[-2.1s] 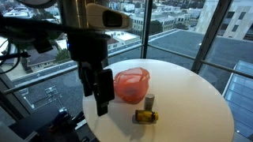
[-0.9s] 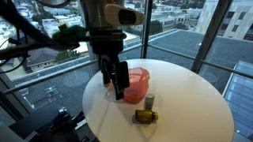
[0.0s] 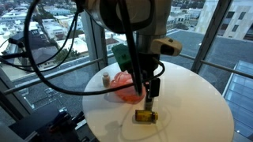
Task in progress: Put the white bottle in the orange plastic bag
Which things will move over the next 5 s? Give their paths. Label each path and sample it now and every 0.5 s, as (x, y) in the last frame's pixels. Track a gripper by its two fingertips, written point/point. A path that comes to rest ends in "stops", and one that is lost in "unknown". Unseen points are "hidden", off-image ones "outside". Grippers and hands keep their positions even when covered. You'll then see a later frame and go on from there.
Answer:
white bottle: (149, 102) (149, 102) (149, 102) (149, 102) (149, 102) (149, 102) (149, 102) (146, 95) (142, 88) (139, 82) (138, 80)
gripper: (148, 102)/(139, 86) (152, 101)/(144, 86) (148, 102)/(141, 88) (150, 102)/(144, 88) (154, 103)/(148, 90) (154, 105)/(150, 97) (152, 103)/(150, 98) (148, 94)/(146, 90) (144, 82)/(141, 78) (143, 81)/(141, 77) (142, 80)/(139, 76)

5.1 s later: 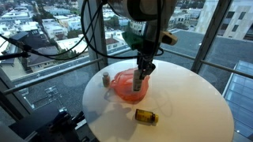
white bottle: (138, 80) (134, 72) (130, 68) (128, 71) (129, 75) (128, 77) stops
gripper: (141, 79)/(139, 75) (138, 70)/(136, 67) (132, 65)/(130, 62) (132, 70)/(129, 67) (132, 74)/(130, 71) (131, 76)/(129, 73) (130, 78)/(128, 75) (131, 80)/(127, 74) (133, 78)/(127, 71) (134, 72)/(127, 64) (135, 68)/(125, 61)

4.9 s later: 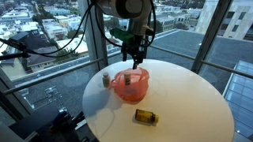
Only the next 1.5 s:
gripper: (134, 69)/(125, 62) (139, 60)/(128, 54) (134, 56)/(123, 50) unknown

